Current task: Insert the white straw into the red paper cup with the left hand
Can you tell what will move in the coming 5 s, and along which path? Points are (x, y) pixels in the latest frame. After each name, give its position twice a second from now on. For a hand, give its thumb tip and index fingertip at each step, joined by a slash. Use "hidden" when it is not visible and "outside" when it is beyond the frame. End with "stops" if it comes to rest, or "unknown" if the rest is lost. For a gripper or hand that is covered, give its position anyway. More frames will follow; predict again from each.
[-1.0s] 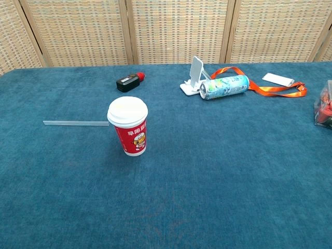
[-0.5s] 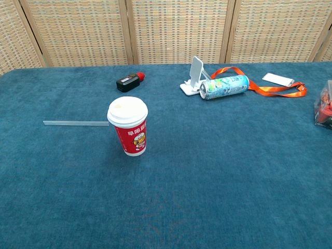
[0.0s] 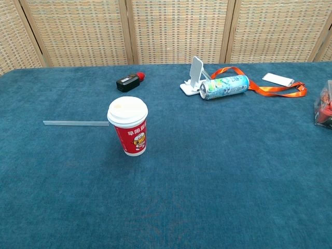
translucent white straw: (76, 123) (76, 123) (76, 123) (76, 123) (76, 123) (76, 123) (76, 123) (76, 122) (79, 112) (89, 82) (107, 39)
left robot hand: outside outside (23, 106)/(37, 86) (58, 110)/(65, 99) (76, 118)/(80, 110) (78, 122)/(82, 115) (83, 125)/(86, 119) (84, 126)/(86, 121) (88, 115)/(88, 111) (96, 83)/(96, 78) (114, 34)/(111, 28)

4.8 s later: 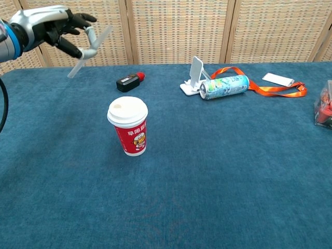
translucent white straw: (90, 52) (132, 19) (137, 35) (120, 46) (119, 53) (122, 59) (123, 67) (122, 76) (116, 91) (111, 108) (114, 113)
left robot hand: (96, 52)/(94, 46) (141, 7)/(137, 1) (145, 27)/(141, 19) (125, 44)/(123, 35) (125, 52)/(122, 44) (127, 56)/(125, 49) (129, 62)/(128, 55) (128, 71)/(126, 64) (123, 83)/(126, 71) (120, 94)/(129, 67) (114, 87)/(116, 39)

